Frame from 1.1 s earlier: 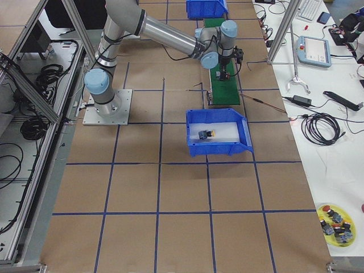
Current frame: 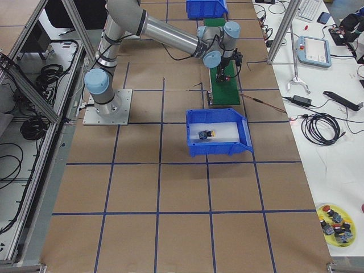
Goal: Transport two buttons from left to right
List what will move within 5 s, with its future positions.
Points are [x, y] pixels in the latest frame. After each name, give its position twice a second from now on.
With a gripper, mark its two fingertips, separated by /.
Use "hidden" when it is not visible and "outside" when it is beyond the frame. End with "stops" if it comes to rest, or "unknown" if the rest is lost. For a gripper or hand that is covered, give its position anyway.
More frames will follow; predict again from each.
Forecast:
red-capped push button: [224, 77] [229, 76] [236, 85] [234, 101] [231, 114] [230, 121] [228, 128] [227, 131] stops
robot's right gripper: [217, 77]/[218, 82] [224, 76]/[225, 81] [231, 85]/[232, 91] [229, 103]/[231, 109] [225, 117]/[228, 123] [225, 127]/[227, 133] [222, 129]/[224, 136] [220, 130]/[223, 136] [223, 128]/[226, 137] [225, 123]/[230, 137] [227, 109]/[233, 123]

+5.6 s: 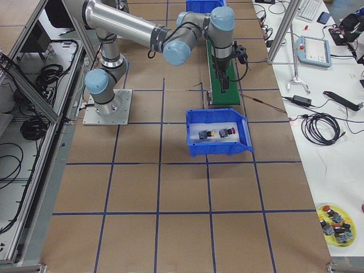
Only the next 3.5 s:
robot's right gripper: [218, 78]/[223, 92] [210, 48]/[210, 61] [197, 33]/[198, 45] [193, 34]/[193, 45] stops

